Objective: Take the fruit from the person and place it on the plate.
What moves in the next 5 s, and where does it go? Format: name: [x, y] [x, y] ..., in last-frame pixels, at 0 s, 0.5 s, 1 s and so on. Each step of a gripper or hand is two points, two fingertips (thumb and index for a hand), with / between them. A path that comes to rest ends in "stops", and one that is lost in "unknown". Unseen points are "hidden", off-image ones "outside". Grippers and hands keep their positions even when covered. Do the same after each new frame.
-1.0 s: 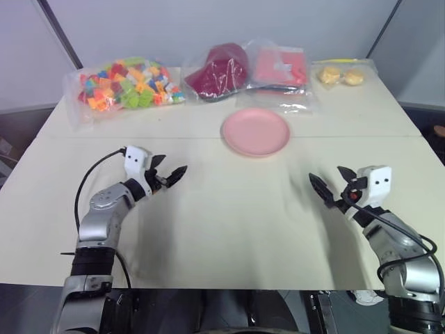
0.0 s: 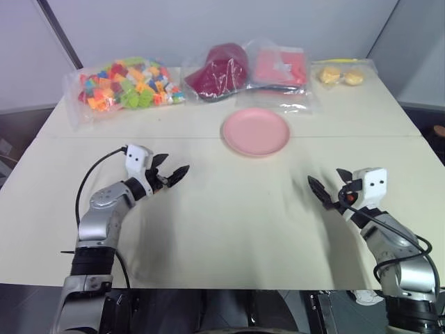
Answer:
orange fruit: hidden [362, 83] [314, 101] [303, 104] [306, 103] [309, 97] [315, 108] [311, 112] [281, 108] [257, 109] hidden
left gripper: [169, 154]/[189, 165] [170, 154]/[190, 165] [189, 142]/[203, 163] [193, 139]/[205, 161] [195, 143]/[206, 163] [194, 150]/[205, 170] [195, 149]/[206, 170] [195, 147]/[206, 168] [190, 141]/[203, 159] [188, 137]/[204, 154] [182, 134]/[199, 152]
right gripper: [308, 175]/[337, 168] [307, 176]/[335, 169] [308, 175]/[337, 169] [307, 156]/[331, 144] [296, 138]/[311, 112] [304, 136]/[317, 110] [307, 122]/[325, 92] [302, 125]/[319, 95] [271, 122]/[291, 91] [246, 119]/[266, 95] [257, 110]/[284, 88]
human hand: outside [382, 89]/[341, 74] [334, 107]/[297, 90] [323, 111]/[286, 94] [325, 111]/[289, 93] [327, 106]/[291, 88] [342, 104]/[298, 101] [352, 110]/[312, 108] [400, 117]/[379, 113] [437, 140]/[432, 133] [440, 143]/[434, 135]

